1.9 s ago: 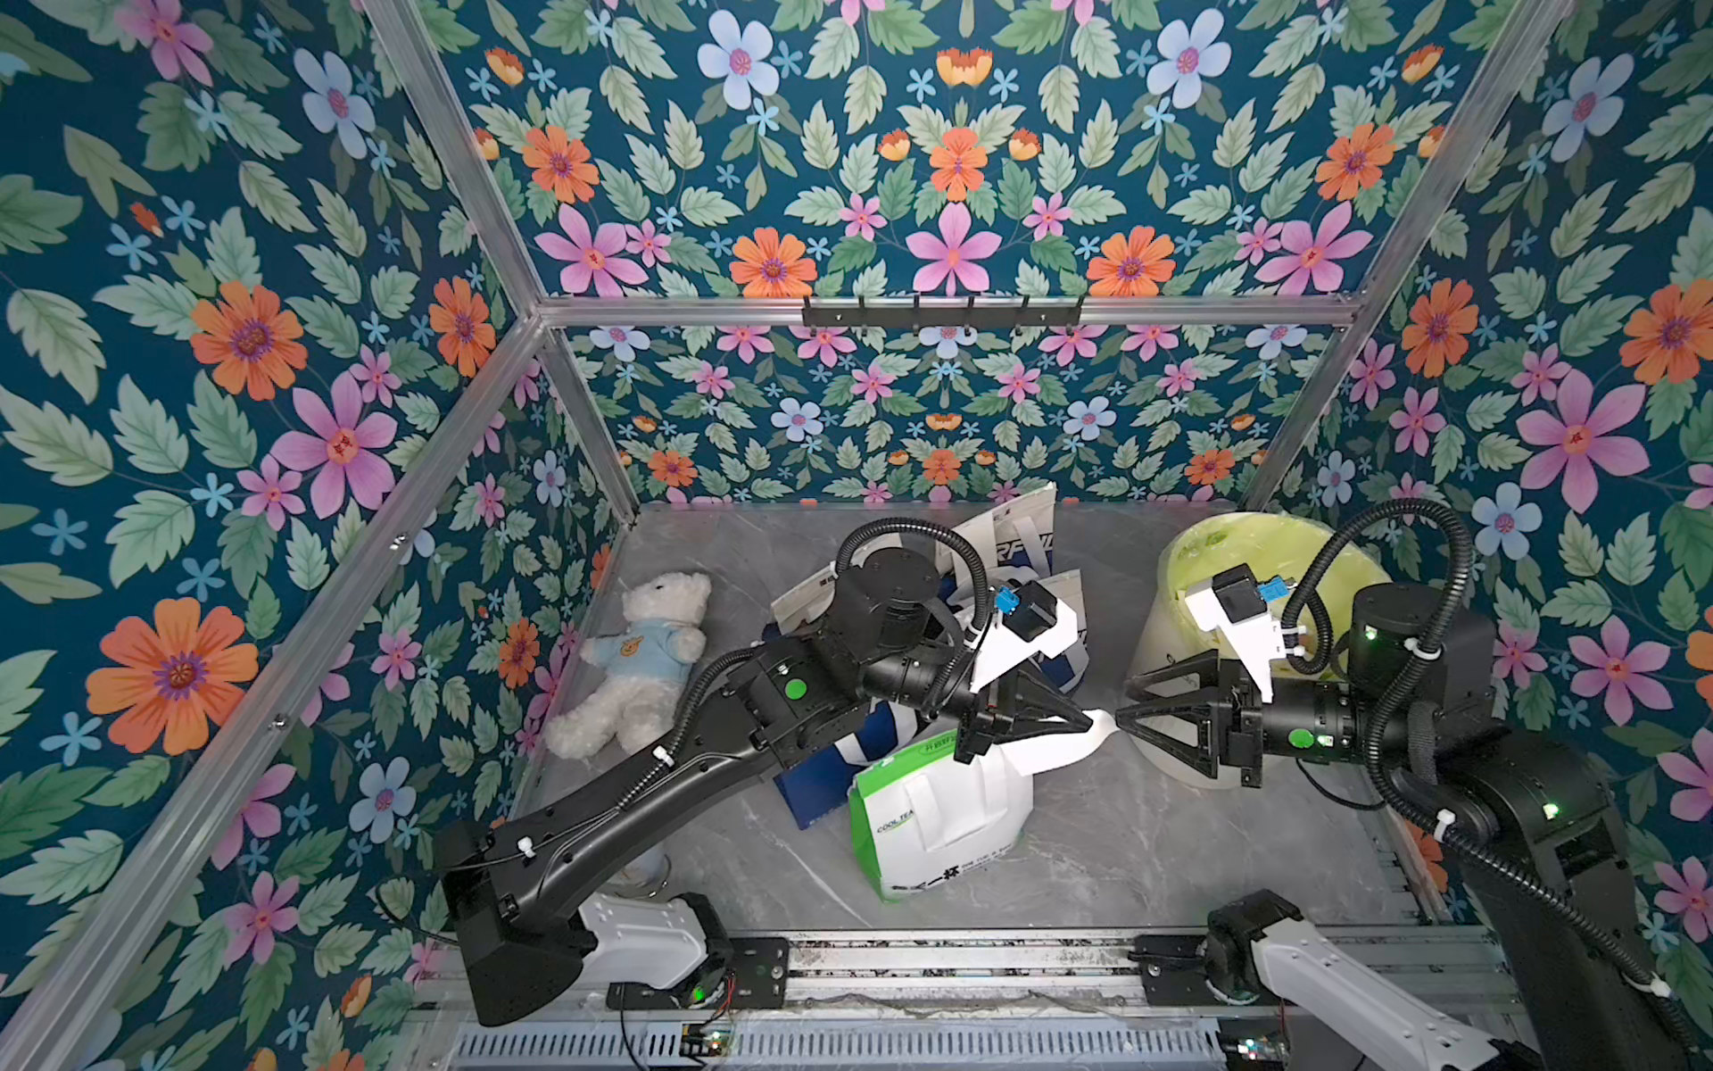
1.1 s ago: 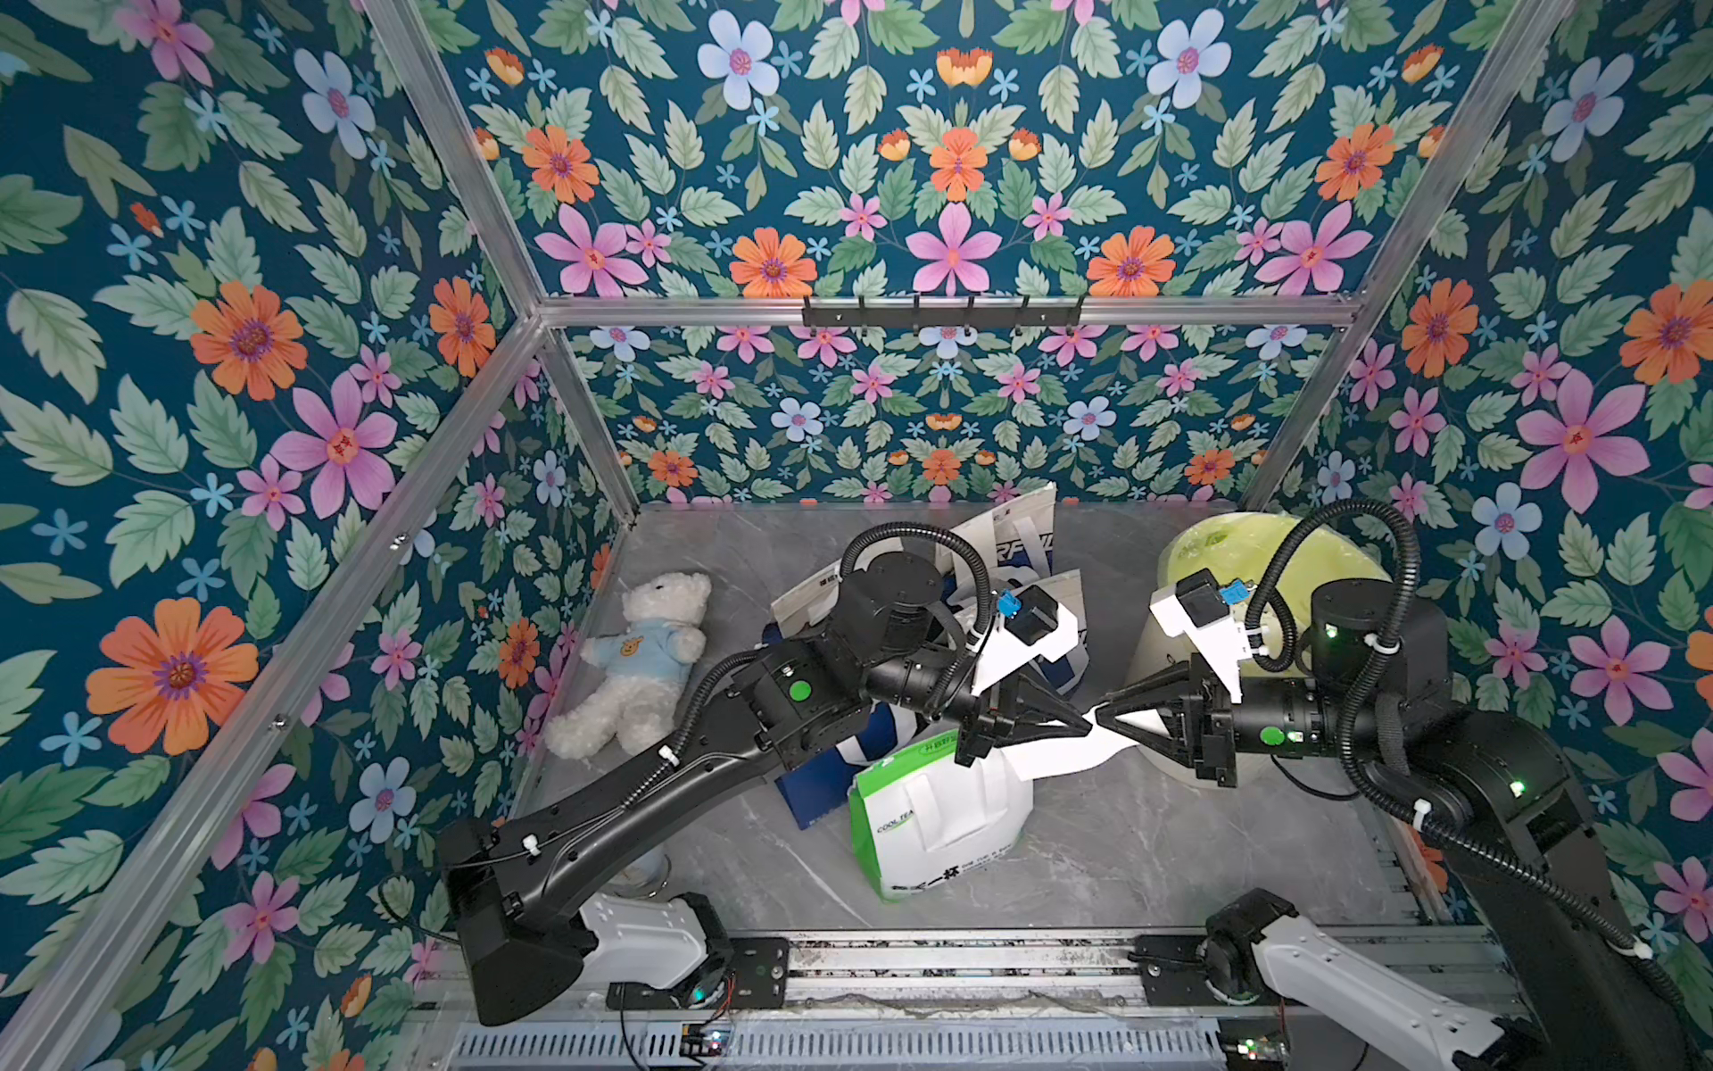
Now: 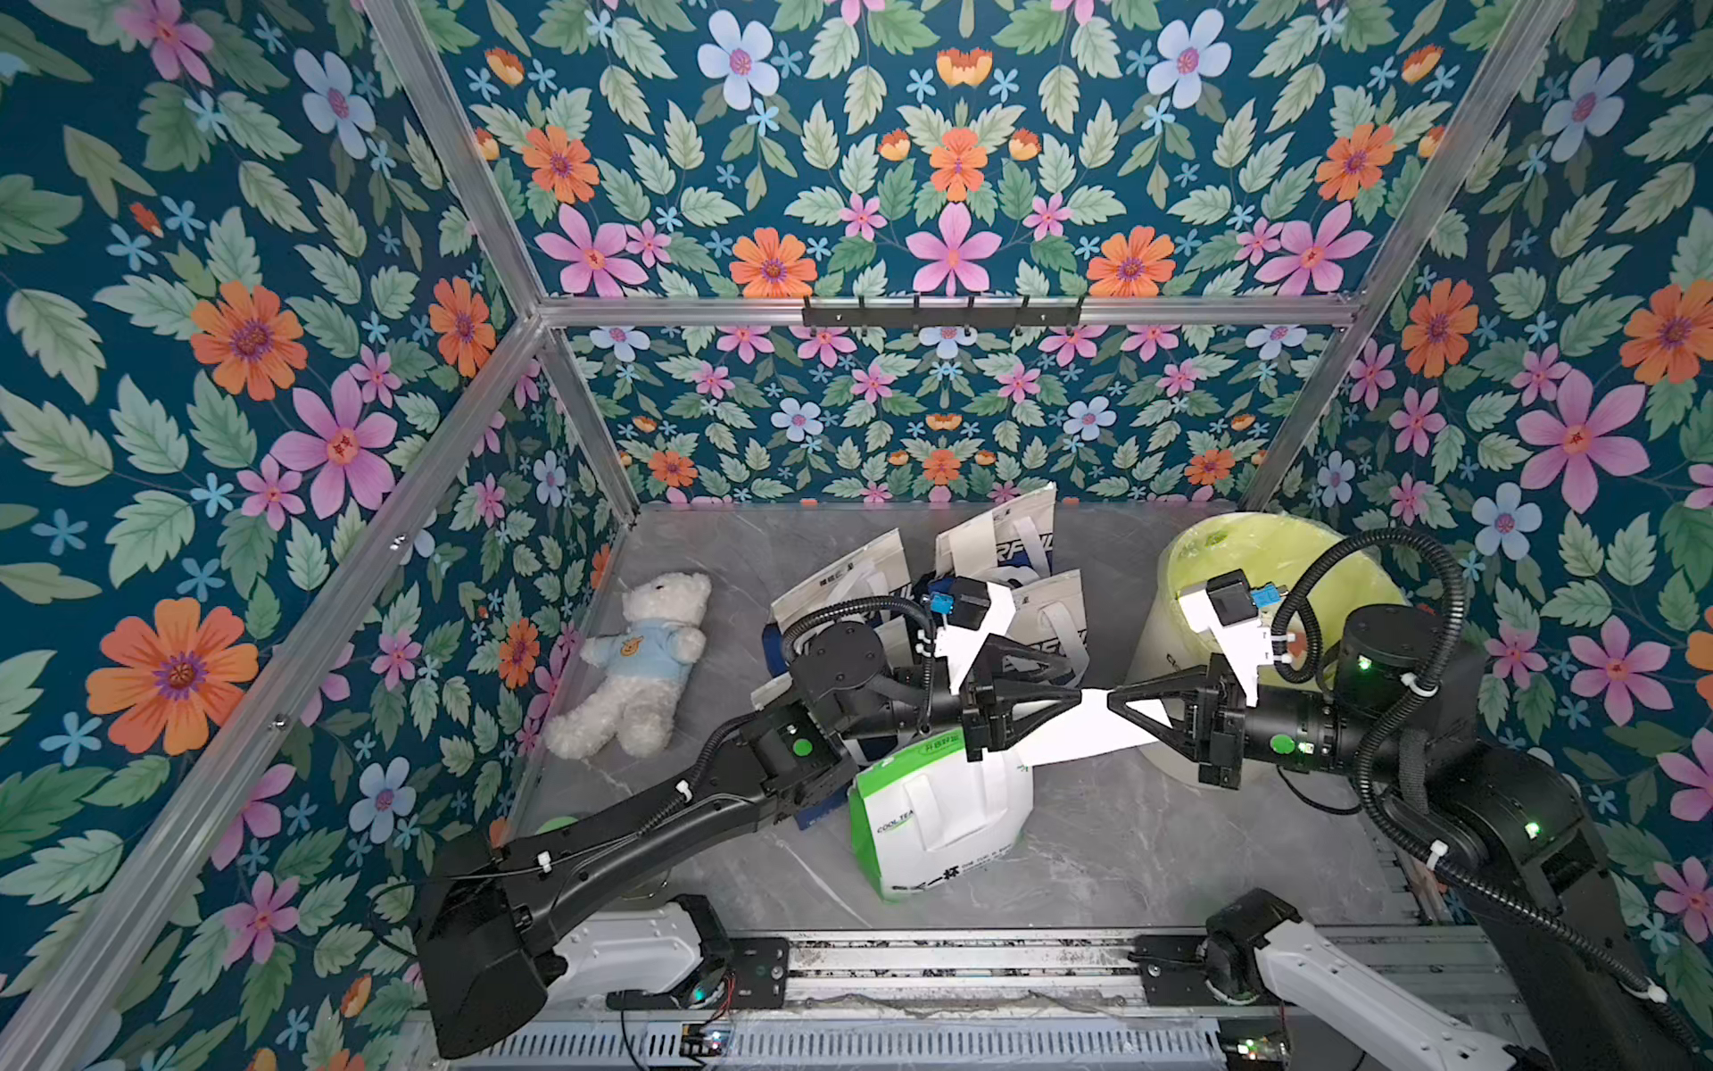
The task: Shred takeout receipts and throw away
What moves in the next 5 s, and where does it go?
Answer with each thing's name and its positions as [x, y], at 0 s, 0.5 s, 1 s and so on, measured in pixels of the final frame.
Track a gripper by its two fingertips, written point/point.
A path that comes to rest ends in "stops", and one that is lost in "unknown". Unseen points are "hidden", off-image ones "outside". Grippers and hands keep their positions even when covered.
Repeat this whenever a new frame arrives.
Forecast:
white paper receipt: [1084, 726] [1095, 718] [1091, 720] [1087, 722] [1087, 734] [1089, 732] [1087, 729] [1085, 728] [1082, 728] [1060, 714] [1030, 704]
robot's left gripper: [1070, 664]/[1080, 694] [1075, 672]/[1084, 710] [1073, 656]/[1092, 733] [1090, 689]/[1094, 741] [1086, 703]/[1087, 733] [1083, 697]/[1084, 710] [1088, 699]/[1089, 701] [1089, 702]/[1089, 703] [1086, 695]/[1086, 695] [1079, 683]/[1079, 684] [1046, 667]/[1046, 668]
robot's right gripper: [1107, 697]/[1107, 697] [1113, 689]/[1113, 688] [1104, 692]/[1104, 690] [1108, 698]/[1108, 697] [1109, 700]/[1110, 699] [1110, 701]/[1111, 699] [1105, 706]/[1111, 686] [1092, 686]/[1093, 681] [1091, 693]/[1092, 689] [1083, 678]/[1084, 677] [1113, 658]/[1114, 658]

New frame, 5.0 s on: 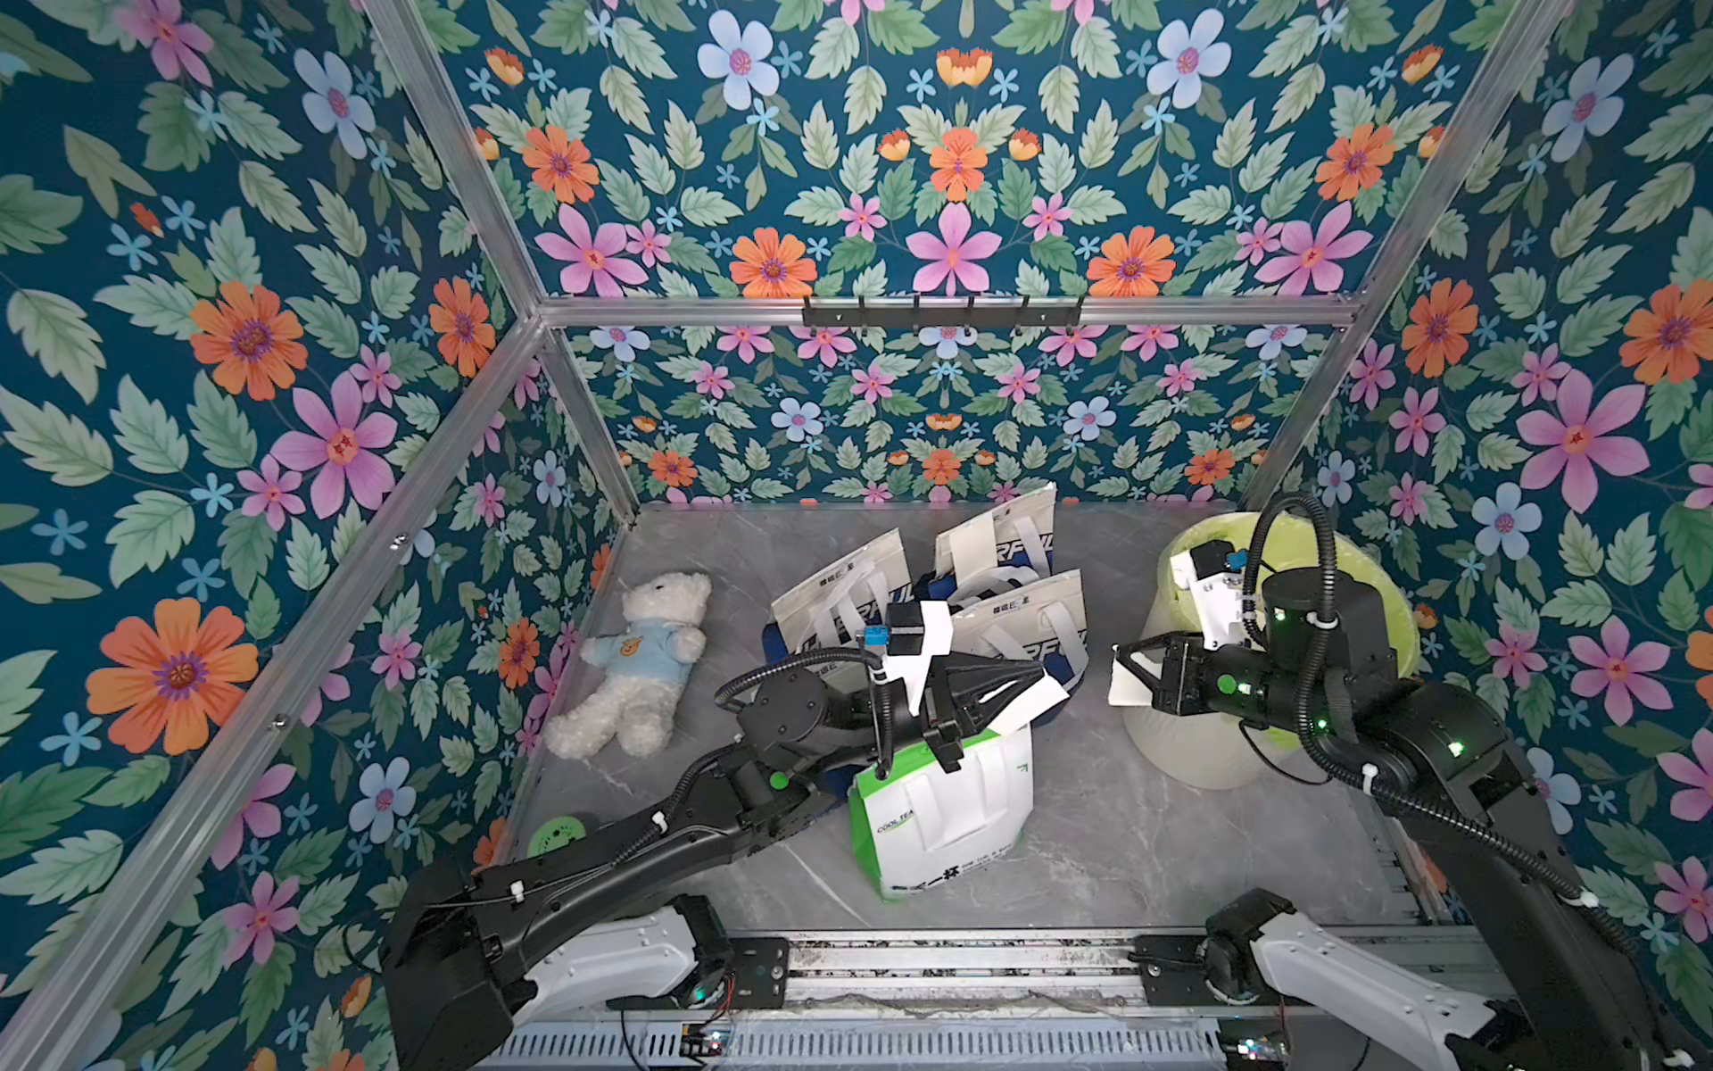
white paper receipt: [1028, 704] [1055, 667] [1175, 600] [1239, 581] hidden hidden hidden hidden hidden hidden hidden
robot's left gripper: [1041, 666]/[1041, 666] [1075, 625]/[1075, 625] [1210, 562]/[1210, 562] [1269, 541]/[1269, 541] [1238, 519]/[1287, 569] [1131, 453]/[1170, 530] [907, 444]/[949, 476] [922, 494]/[949, 525] [933, 516]/[954, 550] [947, 532]/[956, 547] [946, 536]/[953, 547]
robot's right gripper: [1119, 653]/[1120, 653] [1269, 604]/[1270, 605] [1239, 601]/[1319, 629] [1317, 609]/[1407, 649] [1284, 621]/[1365, 651] [1217, 574]/[1268, 593] [1062, 520]/[1103, 537] [975, 464]/[1021, 482] [948, 500]/[997, 515] [964, 510]/[1014, 517] [960, 534]/[1007, 529]

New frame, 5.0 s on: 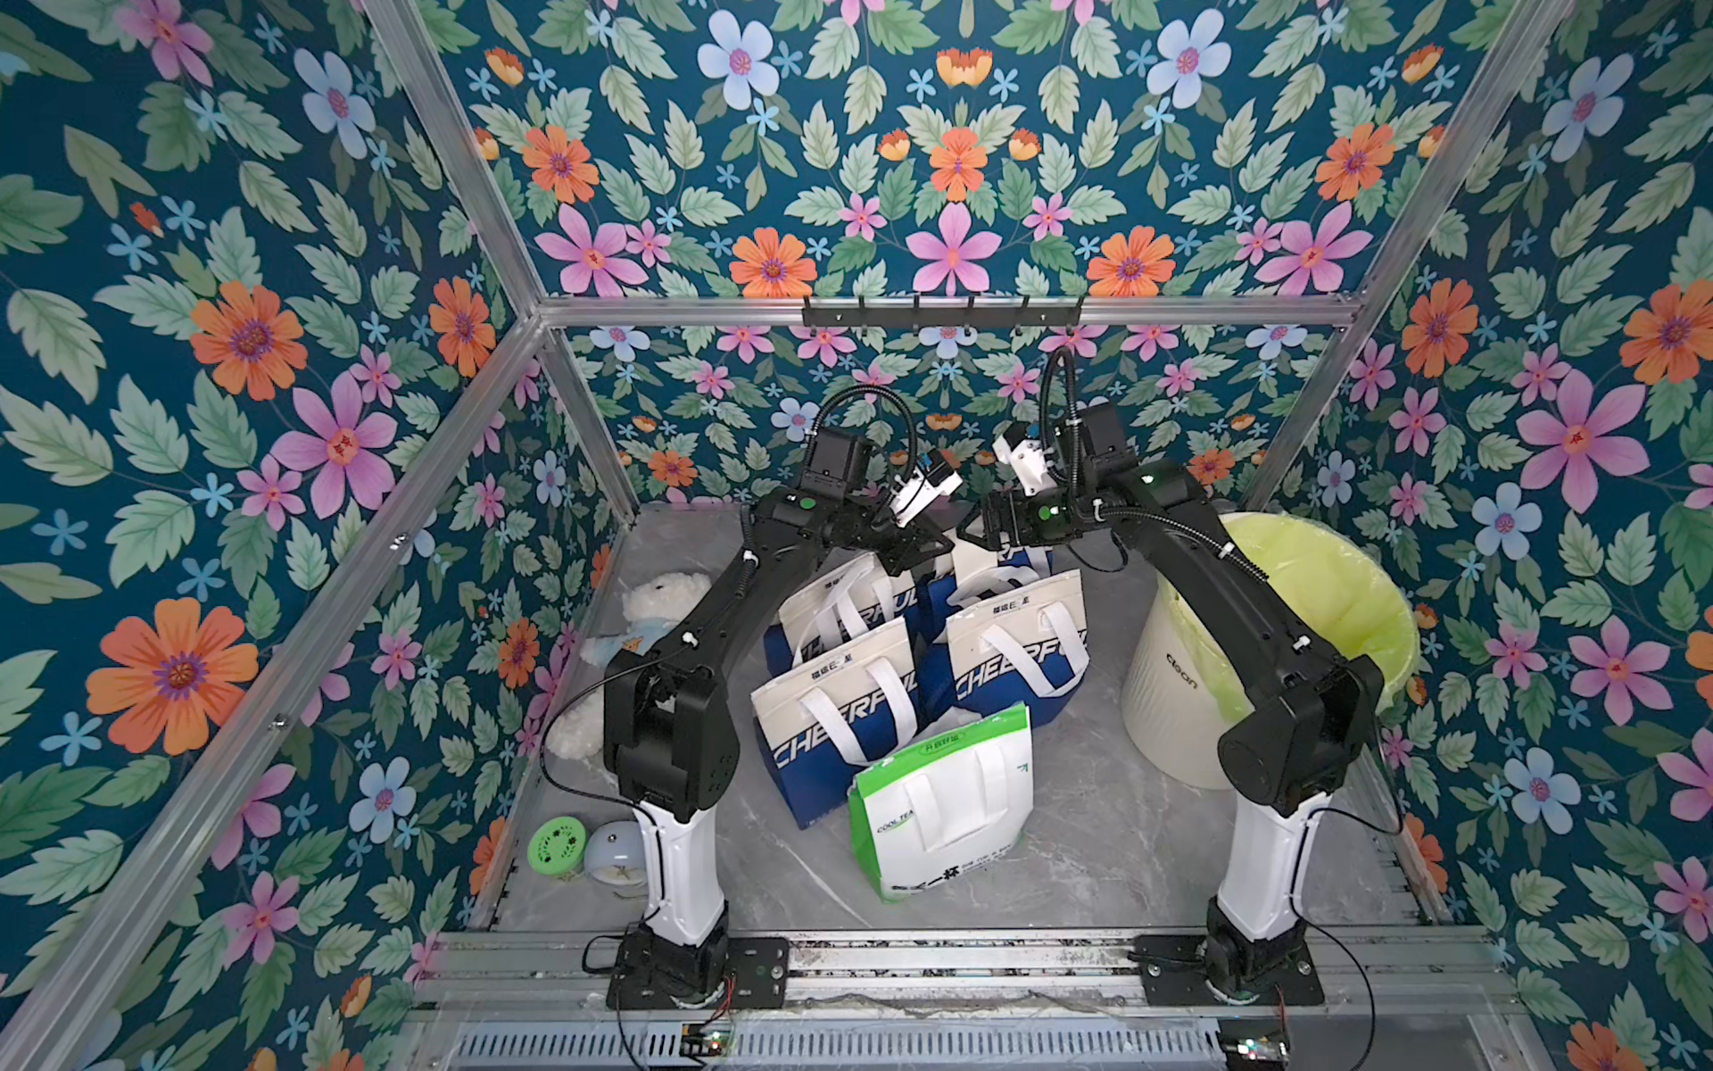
white paper receipt: [974, 560] [973, 566] [971, 570] [965, 572] [966, 569] [973, 553] [1032, 523] [1055, 594] [1057, 638] stops
robot's left gripper: [946, 536]/[954, 547] [953, 548]/[953, 548] [953, 552]/[954, 552] [952, 549]/[952, 550] [955, 550]/[955, 551] [955, 555]/[955, 556] [912, 485]/[955, 535] [991, 486]/[1009, 536] [1043, 546]/[1047, 577] [1049, 570]/[1051, 585] [1052, 587]/[1053, 598]
robot's right gripper: [962, 530]/[1009, 527] [967, 537]/[1021, 529] [956, 549]/[1009, 535] [958, 546]/[982, 540] [964, 544]/[965, 544] [972, 530]/[973, 529] [1041, 488]/[1042, 488] [1059, 587]/[1060, 587] [1063, 619]/[1064, 618] stops

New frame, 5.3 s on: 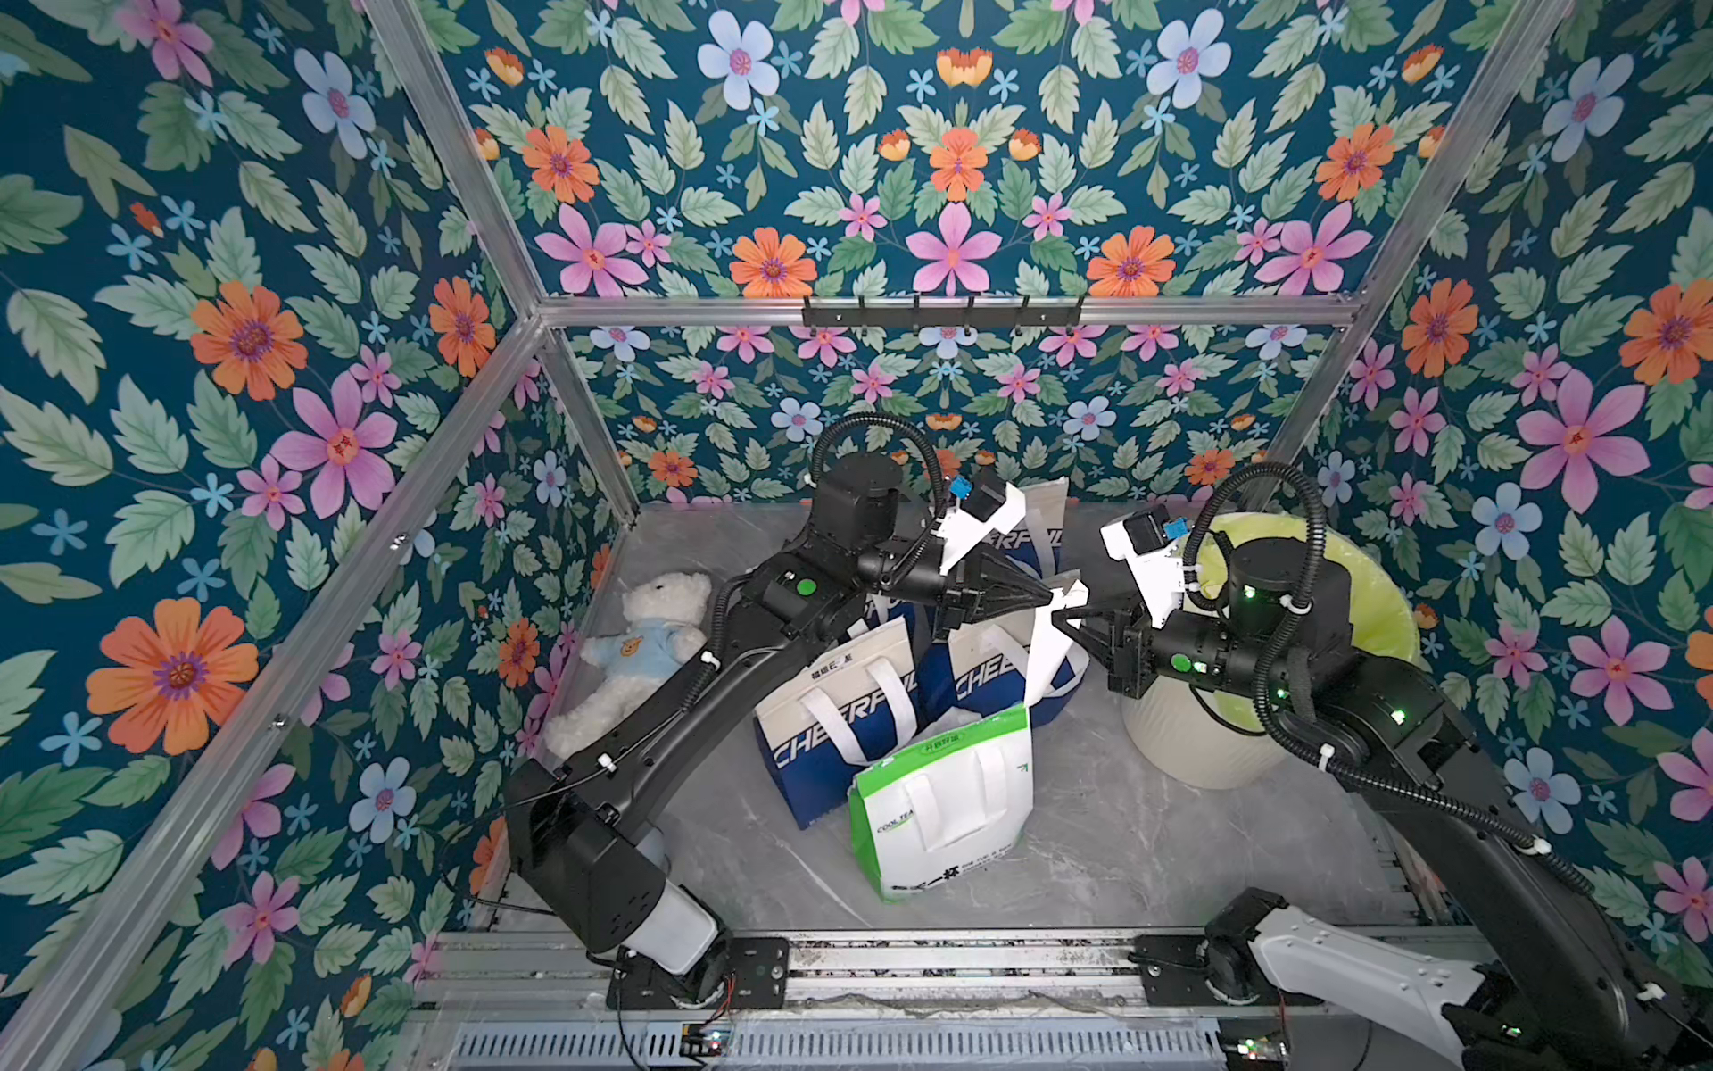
white paper receipt: [1049, 643] [1038, 661] [1037, 677] [1036, 693] [1033, 691] [1032, 695] [1031, 699] [1033, 698] [1031, 696] [1027, 688] [1012, 671]
robot's left gripper: [1052, 597]/[1052, 598] [1033, 623]/[1033, 623] [1010, 655]/[1010, 655] [1020, 638]/[1020, 639] [1023, 631]/[1023, 652] [1034, 629]/[1031, 666] [1042, 646]/[1040, 656] [1043, 643]/[1043, 646] [1042, 646]/[1042, 646] [1040, 640]/[1040, 640] [1009, 643]/[1009, 644]
robot's right gripper: [1053, 617]/[1055, 616] [1048, 670]/[1090, 625] [1045, 653]/[1061, 620] [1044, 672]/[1048, 656] [1046, 651]/[1046, 651] [1048, 663]/[1048, 663] [1048, 661]/[1048, 661] [1050, 660]/[1051, 659] [1050, 647]/[1053, 641] [1042, 635]/[1042, 634] [1076, 616]/[1077, 615]

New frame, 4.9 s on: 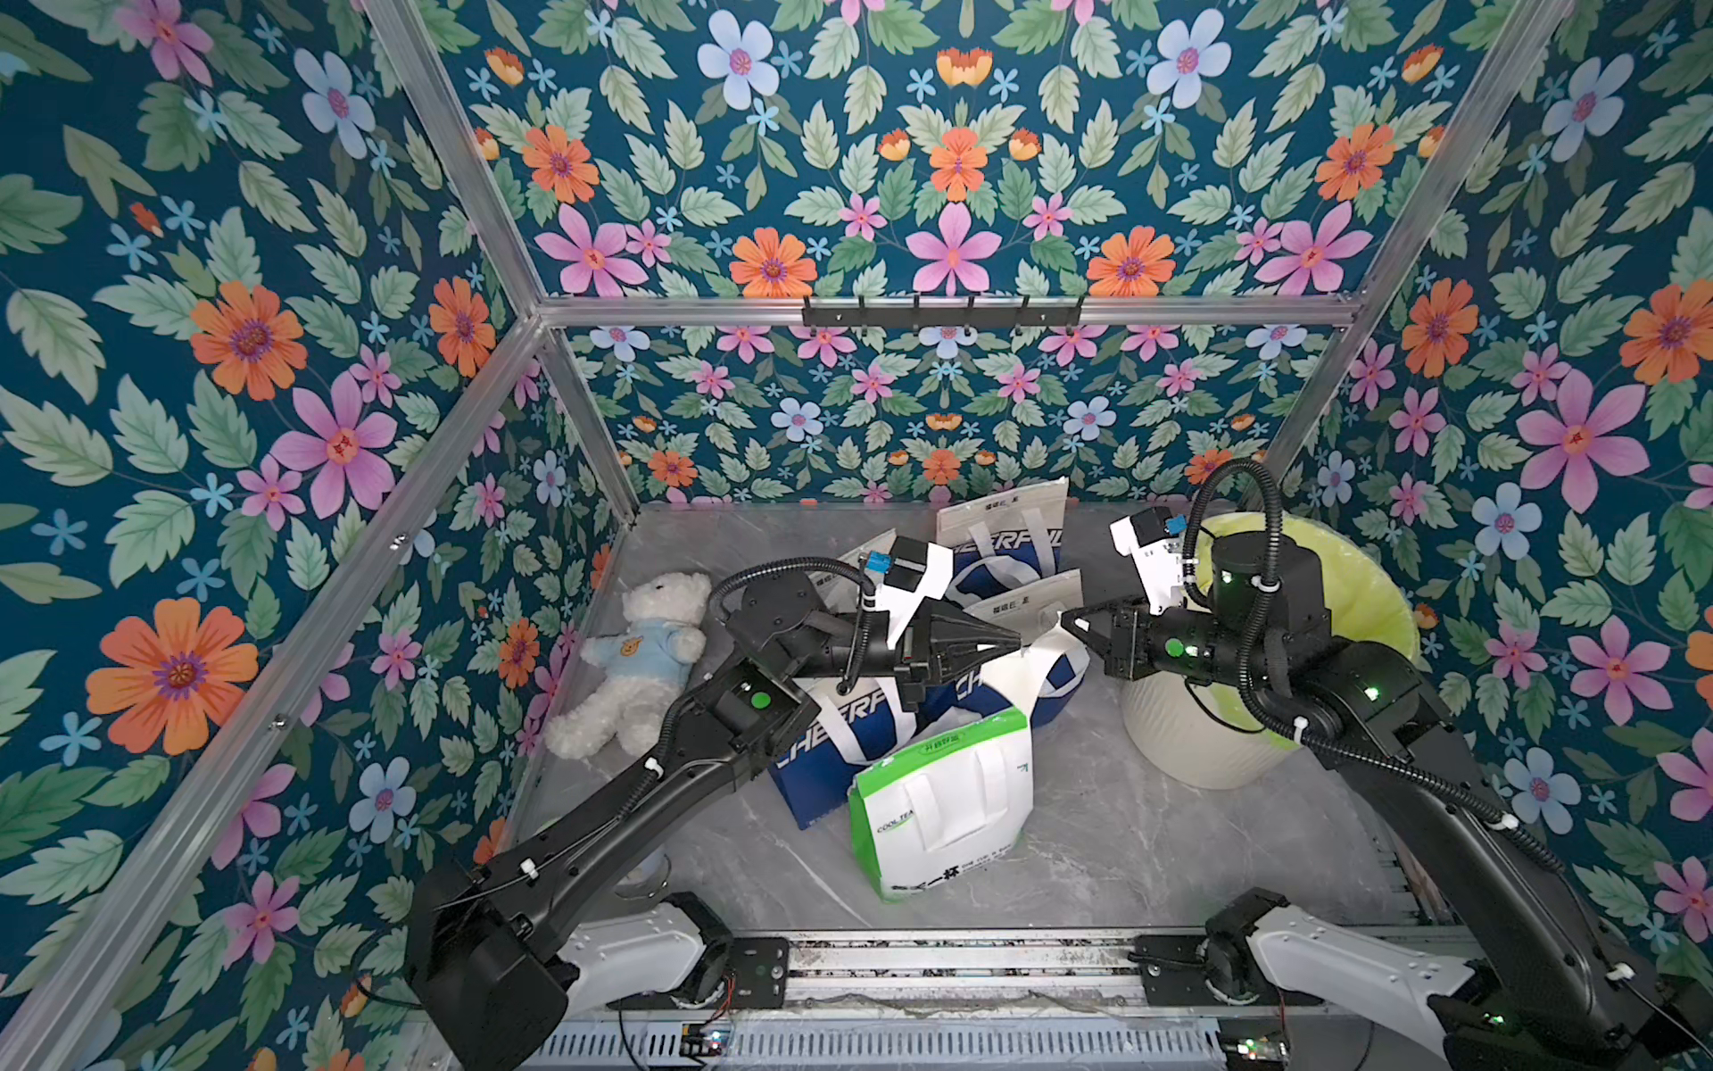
white paper receipt: [1025, 667] [976, 684] [971, 680] [984, 672] [1002, 650] [1039, 645] [1028, 638] [1032, 644] [1054, 675] [1059, 692] [1064, 709]
robot's left gripper: [1020, 640]/[1020, 640] [974, 644]/[974, 644] [978, 629]/[978, 630] [997, 620]/[997, 620] [1005, 596]/[1005, 596] [1021, 588]/[1021, 588] [1006, 586]/[1006, 586] [972, 549]/[1012, 625] [1039, 589]/[1054, 688] [1080, 651]/[1073, 726] [1084, 665]/[1078, 724]
robot's right gripper: [1064, 619]/[1064, 619] [1122, 612]/[1124, 612] [1251, 577]/[1252, 577] [1320, 587]/[1353, 602] [1219, 582]/[1284, 602] [1114, 637]/[1124, 609] [1049, 660]/[1053, 646] [1066, 658]/[1066, 657] [1080, 707]/[1080, 707] [1080, 723]/[1080, 722] [1083, 722]/[1083, 721]

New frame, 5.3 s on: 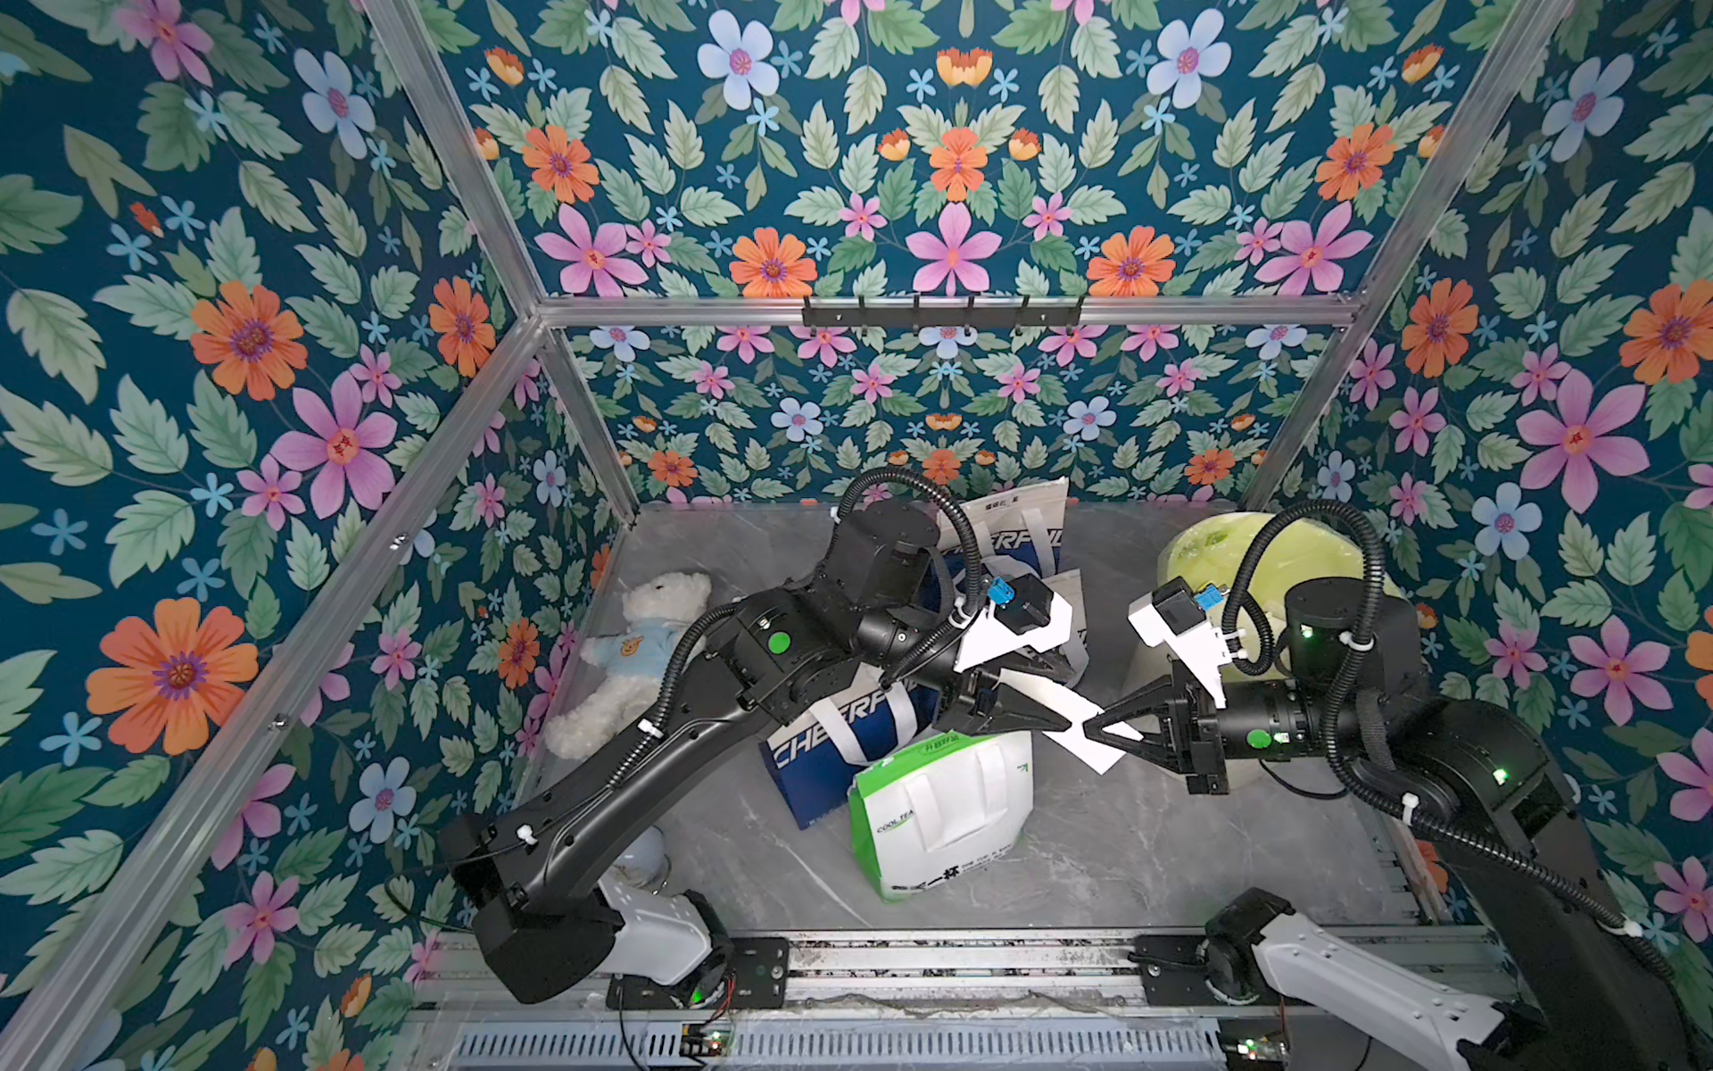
white paper receipt: [1068, 720] [1068, 728] [1068, 726] [1068, 723] [1075, 730] [1079, 720] [1079, 708] [1074, 696] [1069, 685] [1051, 676] [1031, 667]
robot's left gripper: [1076, 680]/[1070, 726] [1076, 654]/[1068, 722] [1061, 700]/[1051, 744] [1066, 702]/[1058, 741] [1071, 707]/[1069, 717] [1066, 713]/[1066, 715] [1072, 701]/[1072, 702] [1074, 693]/[1074, 693] [1064, 678]/[1064, 679] [1031, 659]/[1031, 660] [1053, 623]/[1053, 623]
robot's right gripper: [1085, 727]/[1085, 726] [1088, 742]/[1089, 741] [1100, 743]/[1100, 741] [1099, 736]/[1100, 734] [1099, 735]/[1100, 734] [1104, 731]/[1113, 706] [1081, 694]/[1086, 680] [1074, 688]/[1075, 686] [1068, 662]/[1069, 661] [1161, 594]/[1163, 595] [1235, 602]/[1266, 615]

